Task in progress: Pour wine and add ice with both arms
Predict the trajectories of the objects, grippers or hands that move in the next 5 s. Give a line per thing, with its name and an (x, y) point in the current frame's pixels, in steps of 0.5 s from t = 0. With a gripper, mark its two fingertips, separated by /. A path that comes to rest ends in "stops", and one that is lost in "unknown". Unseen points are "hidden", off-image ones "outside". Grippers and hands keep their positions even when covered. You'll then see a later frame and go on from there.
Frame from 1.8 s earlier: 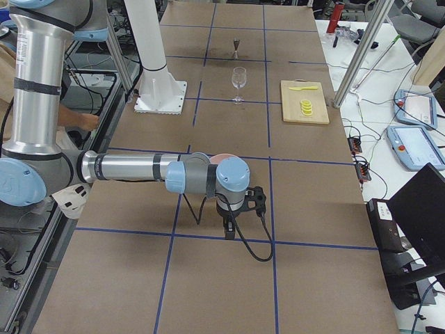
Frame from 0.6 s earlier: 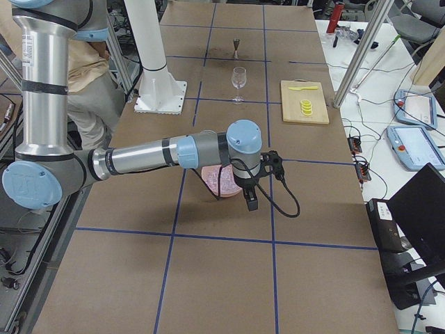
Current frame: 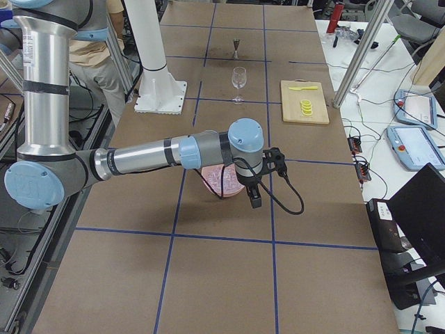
robot's left gripper: outside outside (258, 17)/(254, 22) (248, 28)/(246, 34) (241, 35)/(240, 43) (238, 42)/(237, 49) (238, 47)/(237, 53) (238, 50)/(237, 53) (238, 50)/(237, 53) (238, 51)/(237, 52) (239, 48)/(238, 50)

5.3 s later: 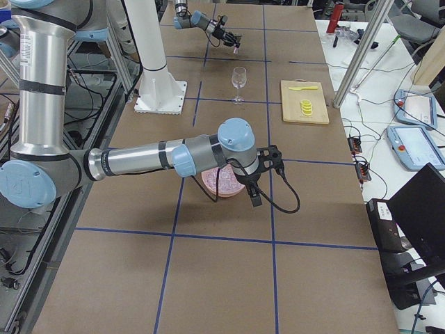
steel jigger: (236, 45) (240, 36) (245, 39) (248, 46) (249, 53) (249, 55) (247, 55) (245, 54) (245, 52) (245, 50) (246, 48)
robot's left gripper: (239, 45)/(238, 47) (242, 39)/(240, 41) (248, 43)/(246, 45) (253, 54)/(251, 56) (253, 60)/(251, 63) (252, 60)/(250, 63) (250, 58)/(248, 62) (249, 57)/(247, 60) (249, 55)/(248, 58) (250, 52)/(249, 55) (251, 49)/(250, 53)
robot's right gripper: (250, 180)/(257, 202) (250, 180)/(257, 203) (249, 181)/(256, 204) (247, 183)/(254, 206) (247, 184)/(253, 207) stops

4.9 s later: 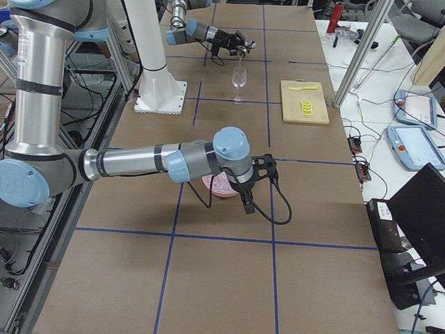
steel jigger: (246, 48) (246, 48) (246, 47) (244, 47) (243, 43) (242, 36) (241, 29) (242, 34) (243, 41) (245, 43) (244, 45)
robot's left gripper: (251, 50)/(250, 53) (251, 48)/(250, 52) (249, 48)/(248, 51) (248, 47)/(247, 51) (247, 50)/(245, 53) (244, 40)/(242, 43) (242, 31)/(240, 34) (244, 39)/(243, 40) (245, 46)/(244, 48) (247, 46)/(246, 48) (245, 49)/(244, 51)

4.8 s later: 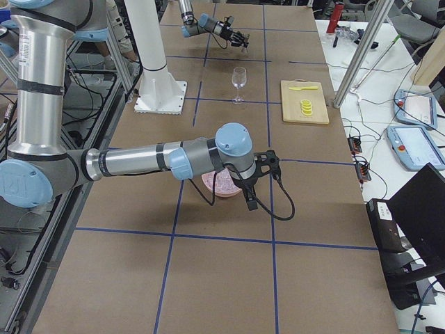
steel jigger: (245, 44) (243, 46) (240, 48) (238, 49) stops
robot's left gripper: (246, 47)/(246, 49) (243, 51)/(242, 53) (241, 53)/(240, 55) (240, 52)/(239, 54) (238, 53)/(237, 56) (239, 49)/(236, 56) (241, 38)/(238, 45) (242, 29)/(239, 36) (255, 26)/(250, 34) (274, 11)/(267, 21) outside

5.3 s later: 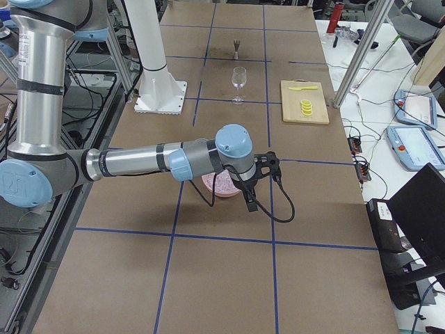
clear ice cube: (224, 182) (224, 182) (224, 182) (224, 182) (224, 182) (224, 182) (226, 176) (230, 160) (235, 144) (238, 121) (238, 89)
robot's right gripper: (248, 184)/(254, 207) (248, 184)/(254, 207) (249, 173)/(254, 196) (244, 158)/(246, 178) (232, 162)/(233, 179) (228, 166)/(228, 181) (225, 170)/(226, 182) (226, 173)/(226, 177) (230, 155)/(230, 159) (240, 116)/(241, 120) (236, 84)/(237, 87)

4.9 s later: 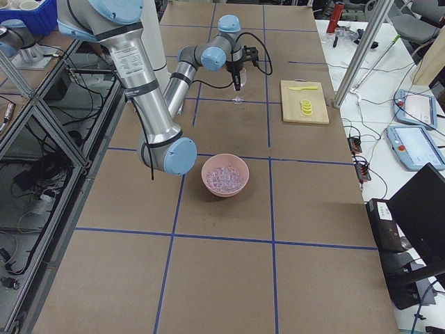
clear ice cube: (238, 91) (236, 79) (236, 73) (237, 71) (237, 71) (238, 77) (239, 82) hidden hidden hidden hidden
robot's right gripper: (237, 88)/(238, 92) (235, 74)/(235, 77) (236, 68)/(236, 71) (237, 68)/(237, 70) (237, 67)/(237, 70) (236, 63)/(238, 72) (243, 67)/(245, 79) (258, 105)/(265, 118) (253, 170)/(260, 188) (231, 208)/(232, 231) (222, 217)/(223, 241)

